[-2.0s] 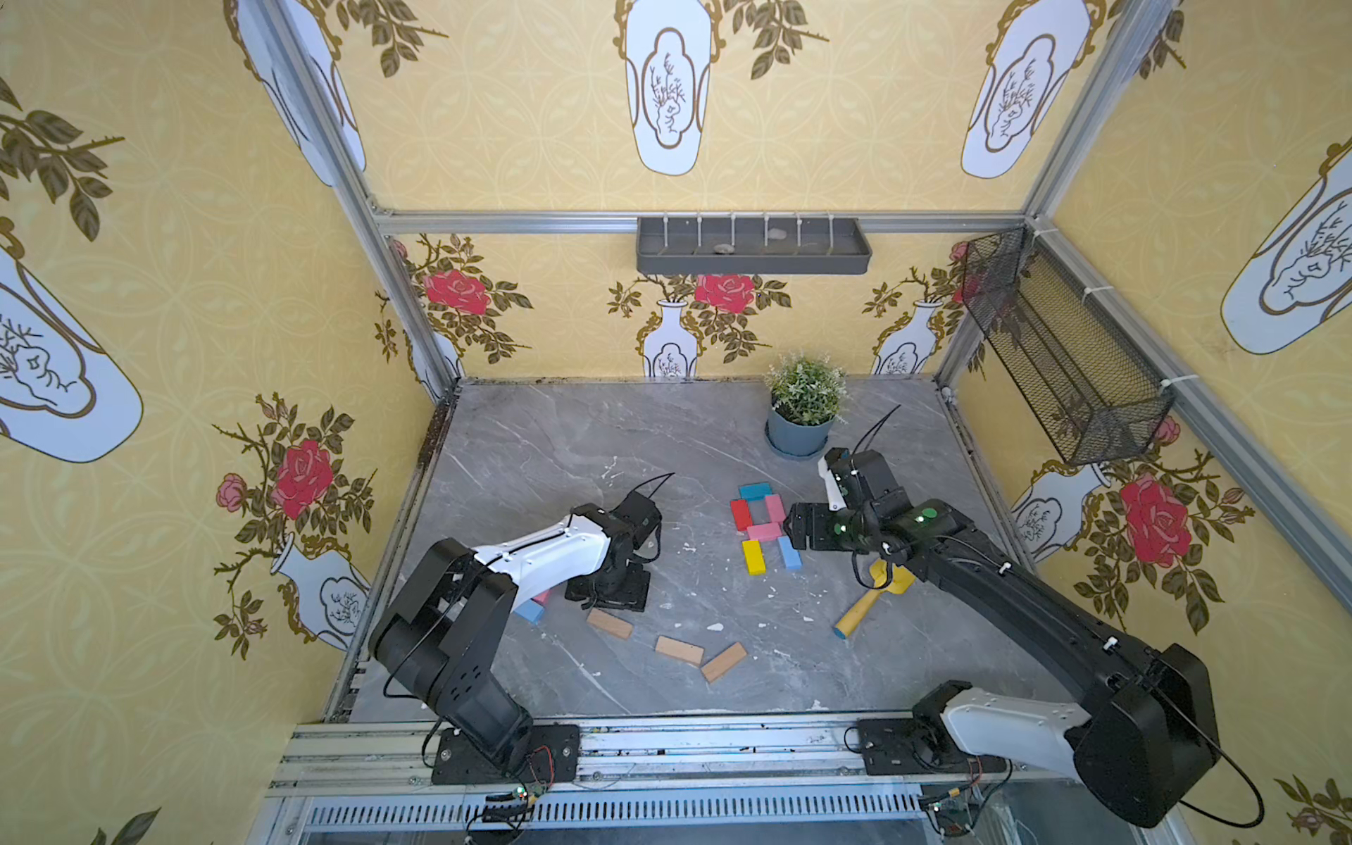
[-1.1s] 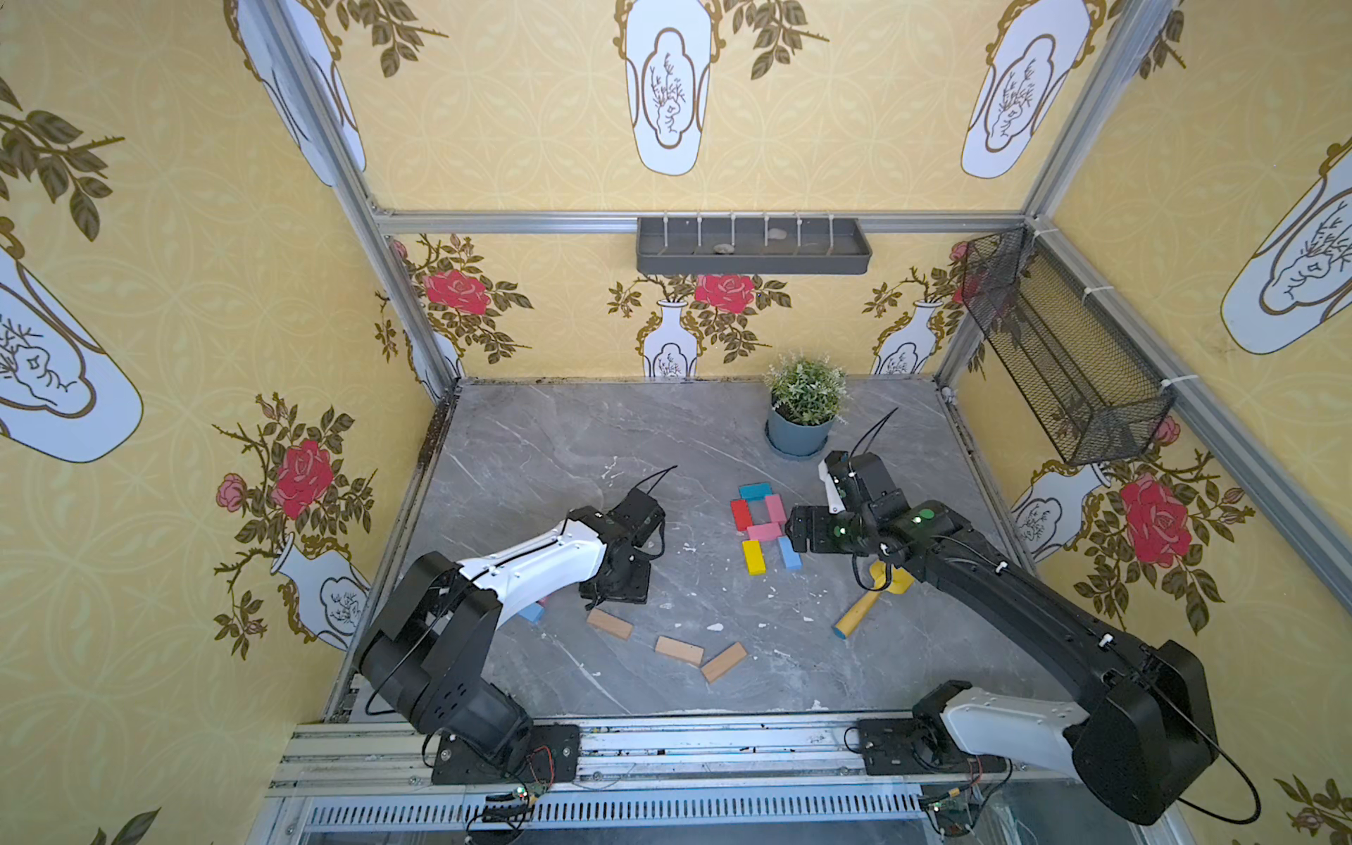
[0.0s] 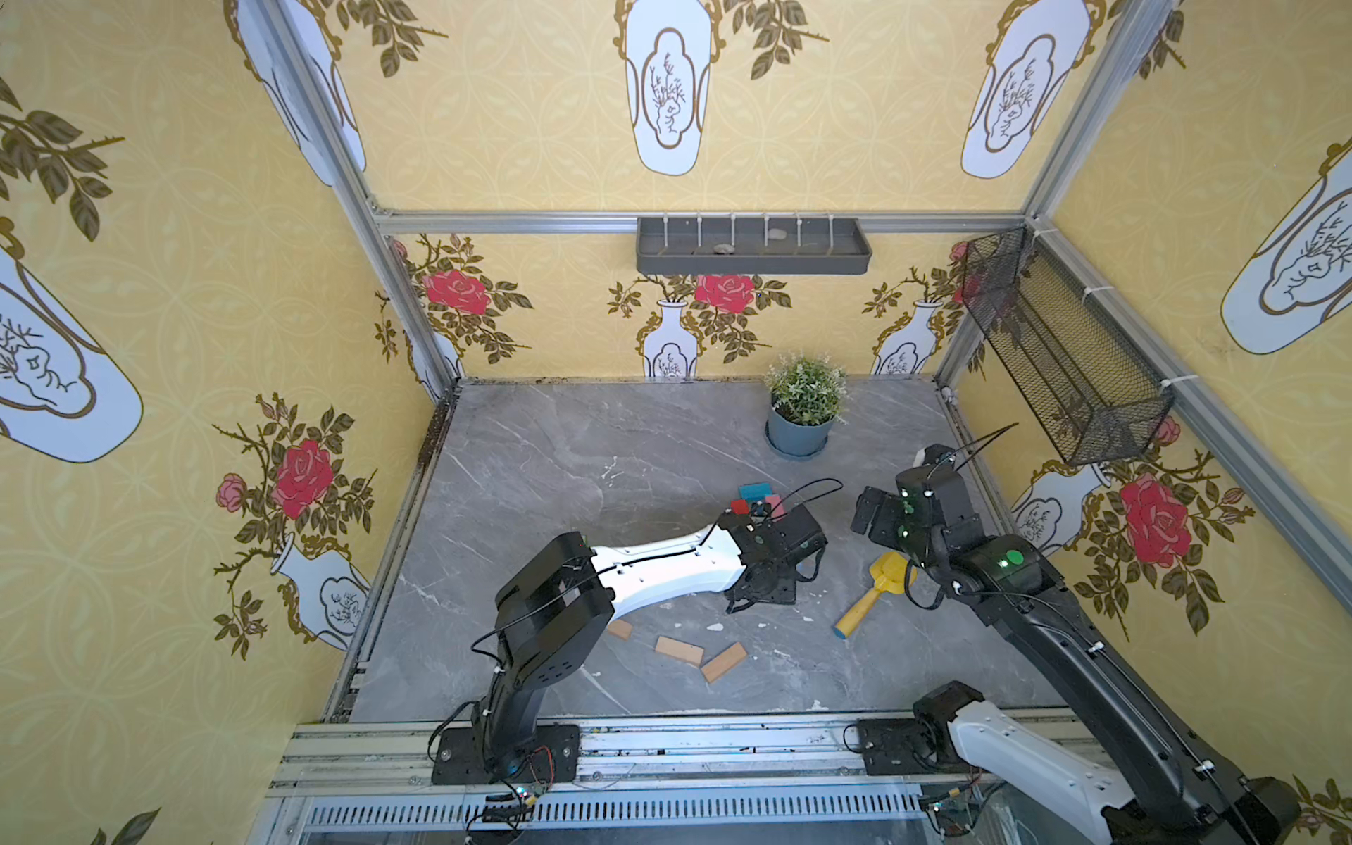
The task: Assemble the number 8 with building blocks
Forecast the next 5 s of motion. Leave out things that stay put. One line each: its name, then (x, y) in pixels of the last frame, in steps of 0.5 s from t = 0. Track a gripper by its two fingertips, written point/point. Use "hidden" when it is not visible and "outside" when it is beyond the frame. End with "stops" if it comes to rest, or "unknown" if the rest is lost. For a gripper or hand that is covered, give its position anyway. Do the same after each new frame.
left gripper: (746, 600)/(792, 602) (754, 604)/(805, 604) (746, 604)/(805, 604) (746, 604)/(807, 604) (744, 590)/(801, 592) (714, 575)/(760, 578) (668, 568)/(704, 568) (656, 572)/(692, 567) stops
right gripper: (853, 530)/(864, 490) (856, 532)/(866, 492) (853, 534)/(864, 494) (853, 537)/(864, 496) (851, 541)/(861, 501) (825, 562)/(831, 522) (783, 596)/(782, 558) (765, 612)/(763, 577) (764, 611)/(762, 578) (762, 606)/(759, 572) (760, 599)/(757, 566)

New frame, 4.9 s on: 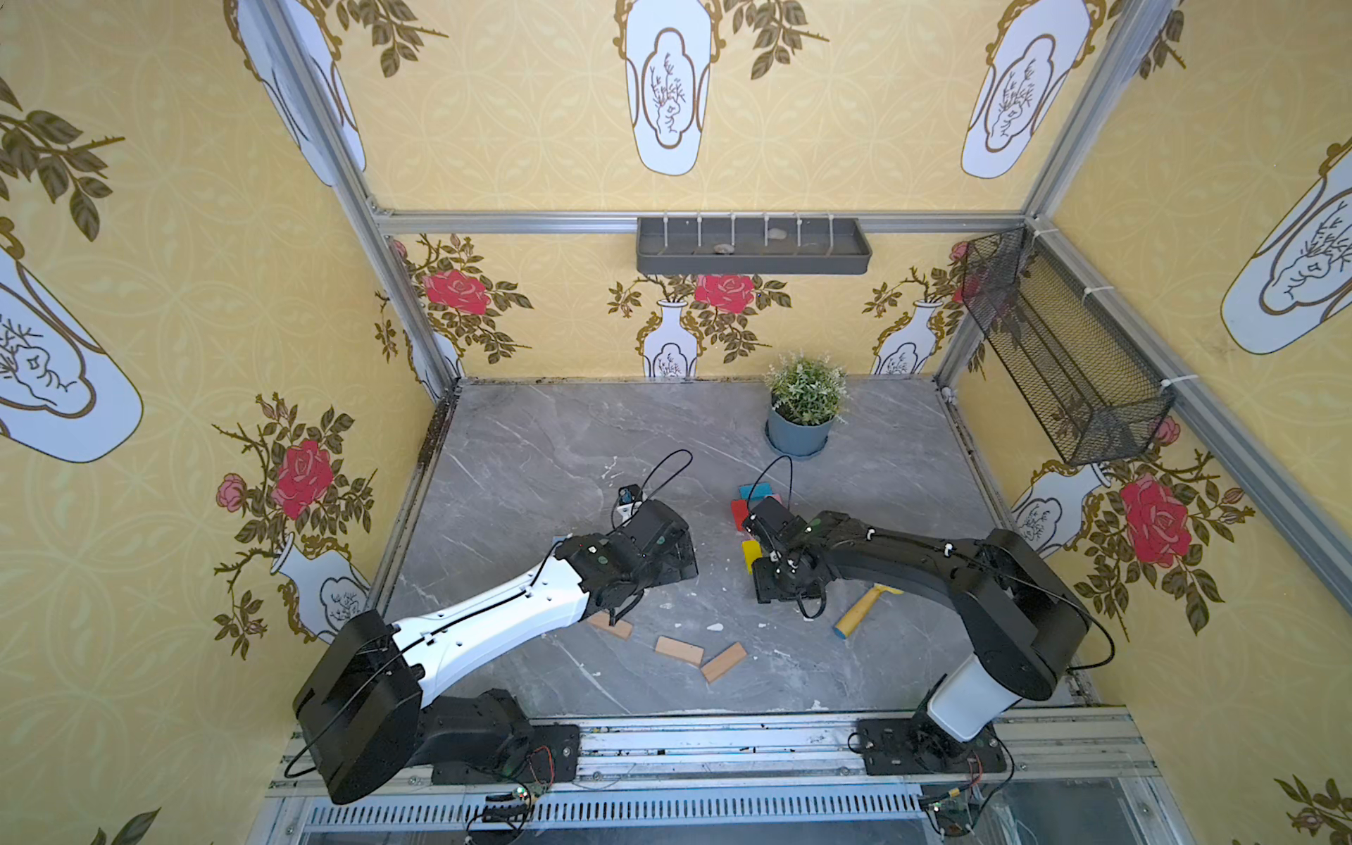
left gripper: (659, 577)/(695, 570) (661, 577)/(697, 570) (661, 577)/(697, 570) (661, 578)/(697, 572) (657, 577)/(693, 570) (633, 569)/(670, 560) (591, 563)/(628, 546) (564, 557)/(602, 536) (549, 563)/(585, 554) (536, 573)/(568, 579) (537, 574)/(570, 586)
right gripper: (760, 600)/(756, 566) (760, 597)/(758, 565) (760, 594)/(758, 563) (760, 594)/(758, 561) (760, 591)/(758, 557) (759, 578)/(755, 542) (769, 572)/(762, 538) (775, 574)/(766, 539) (777, 578)/(768, 542) stops

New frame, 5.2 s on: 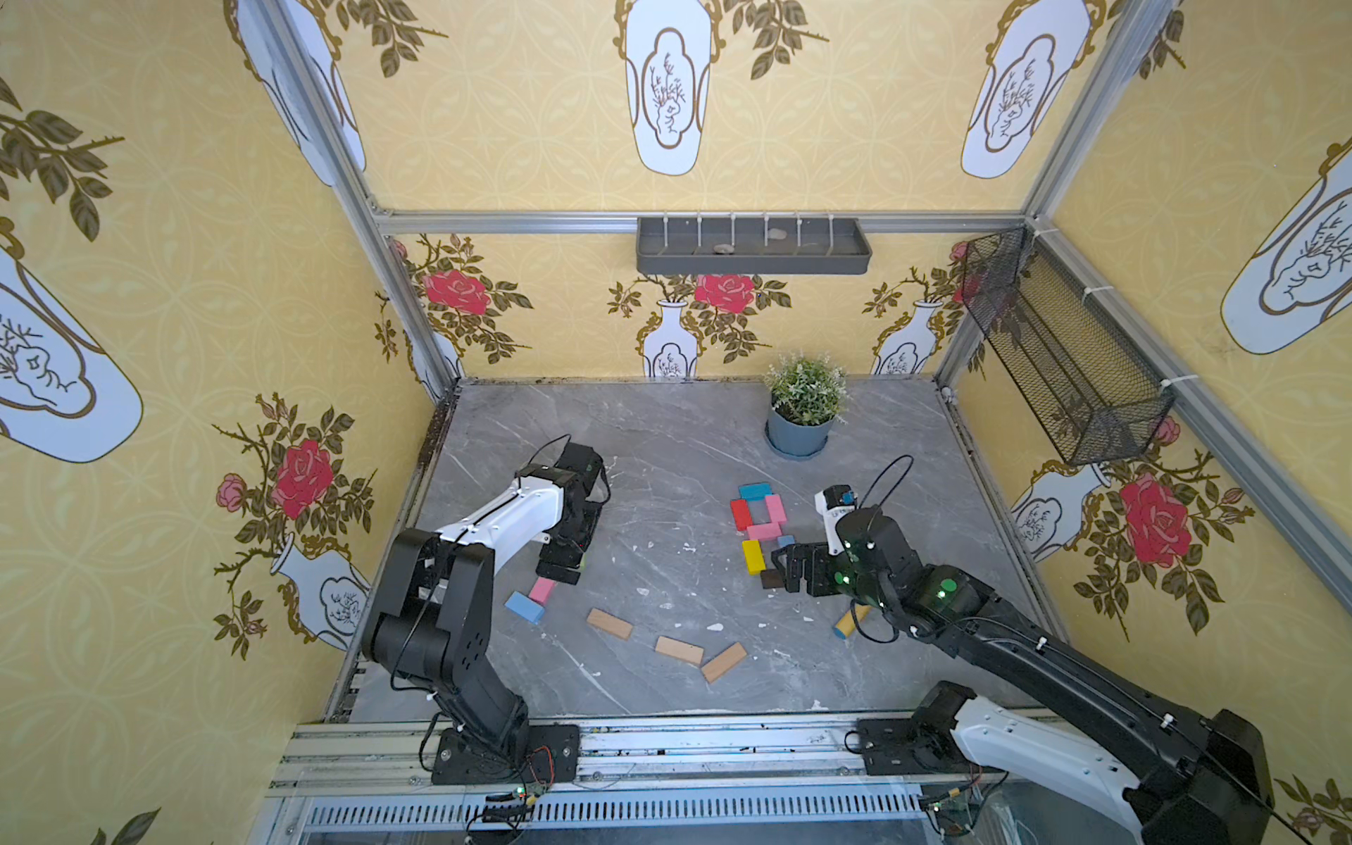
left gripper: (541, 572)/(575, 583) (545, 568)/(579, 577) (548, 562)/(580, 571) (560, 534)/(591, 545) (608, 494)/(661, 484) (632, 490)/(680, 494) (632, 495)/(682, 498) (630, 498)/(682, 499) (623, 499)/(684, 499) (594, 513)/(652, 509) (550, 550)/(610, 542)

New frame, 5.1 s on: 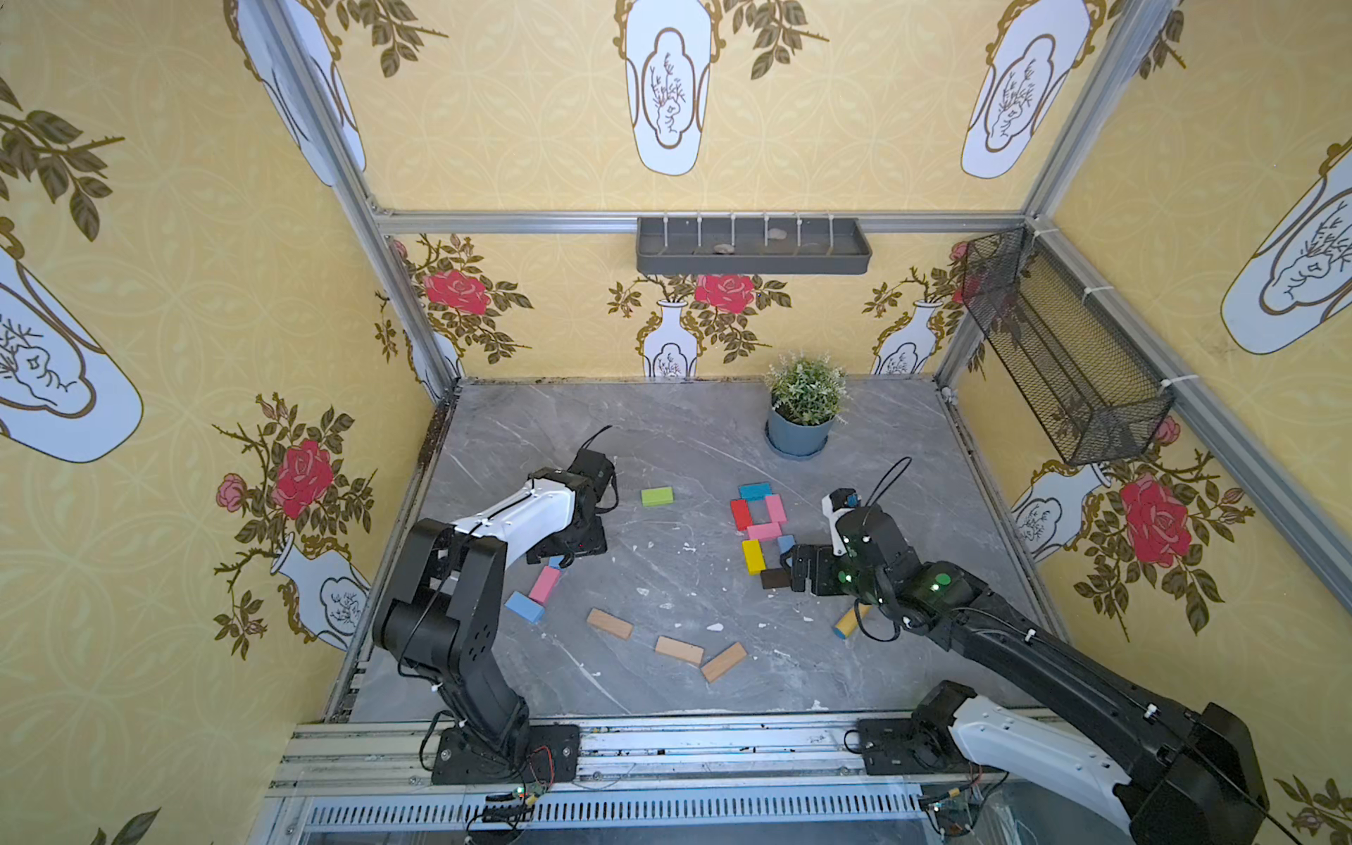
light blue block: (560, 551) (560, 551) (567, 557) (587, 555) (618, 544) (632, 539) (634, 536) (638, 533) (640, 526) stops
left gripper: (541, 558)/(602, 549) (539, 556)/(596, 545) (546, 553)/(591, 545) (566, 546)/(606, 541) (597, 537)/(637, 532) (605, 537)/(653, 533) (606, 539)/(656, 534) (614, 535)/(659, 529) stops

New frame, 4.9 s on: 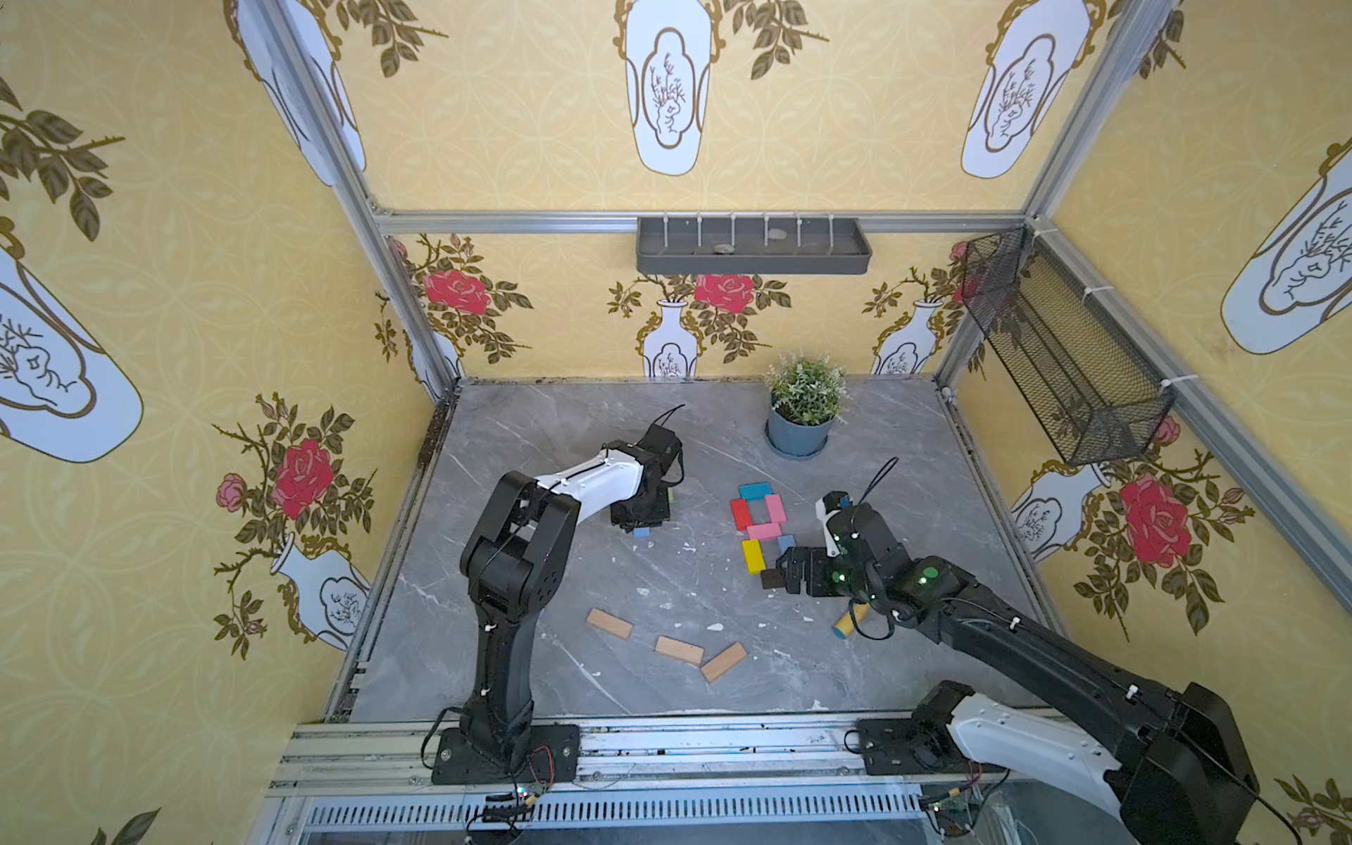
pink block: hidden hidden hidden (545, 585) (545, 585) (545, 585) (555, 584) (568, 583) (623, 543) (668, 520) (675, 525)
left gripper: (619, 526)/(663, 522) (616, 526)/(662, 521) (613, 526)/(661, 520) (584, 545)/(636, 540) (541, 581)/(601, 567) (526, 589)/(590, 569) (532, 588)/(588, 571) (543, 587)/(587, 575) (600, 547)/(642, 539) (646, 522)/(689, 518) (653, 525)/(696, 521)

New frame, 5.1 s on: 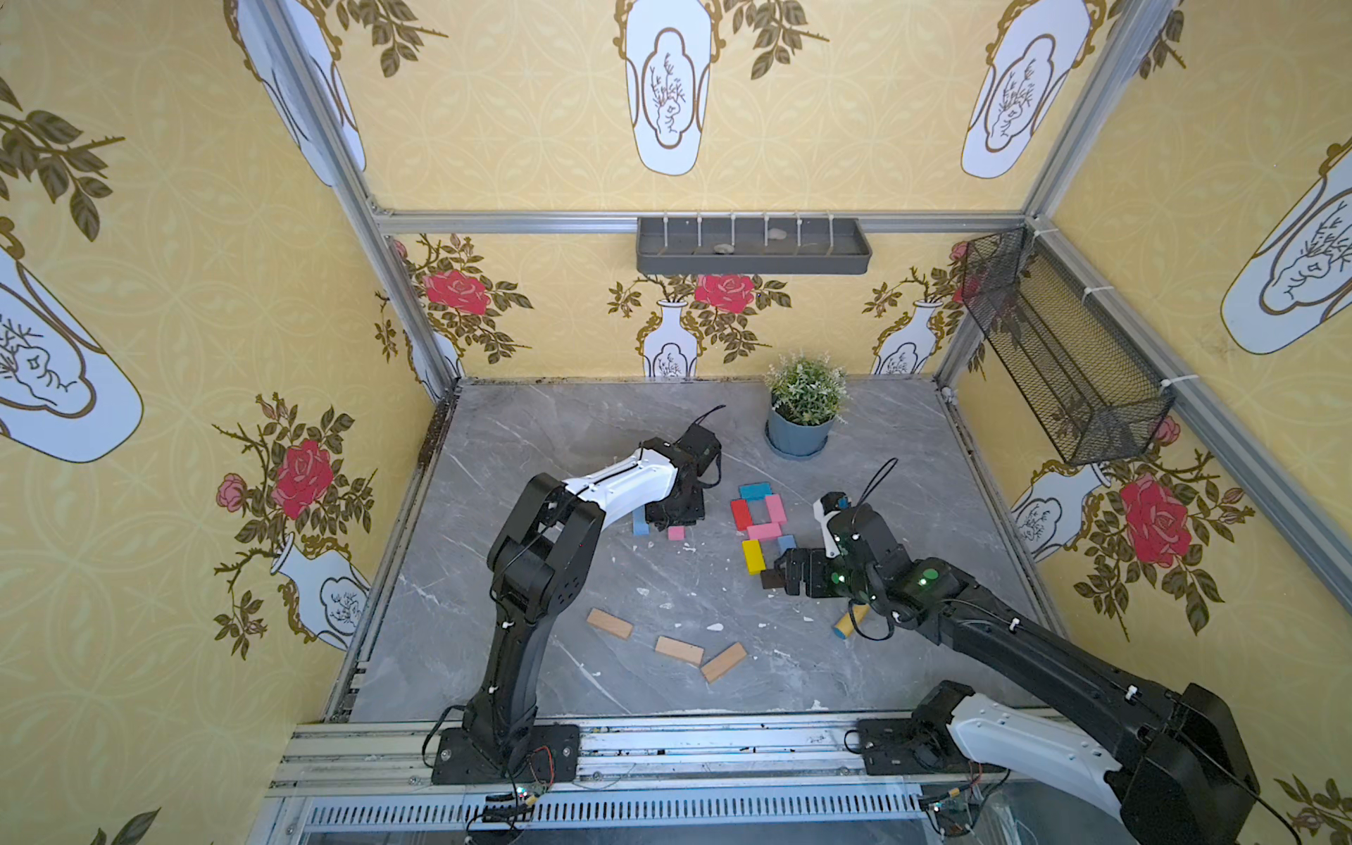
left gripper: (655, 526)/(697, 522) (655, 526)/(697, 524) (653, 524)/(695, 522) (653, 521)/(695, 519) (653, 520)/(695, 518) (653, 520)/(695, 518) (653, 518)/(695, 514) (651, 518)/(695, 512) (647, 525)/(695, 518) (628, 533)/(673, 525) (604, 542)/(646, 532)
right gripper: (786, 591)/(777, 556) (788, 591)/(780, 556) (788, 594)/(780, 558) (788, 594)/(780, 558) (788, 594)/(780, 558) (787, 595)/(779, 559) (786, 596)/(777, 560) (785, 596)/(777, 560) (784, 596)/(777, 560) (753, 567)/(747, 533) (714, 532)/(710, 500)

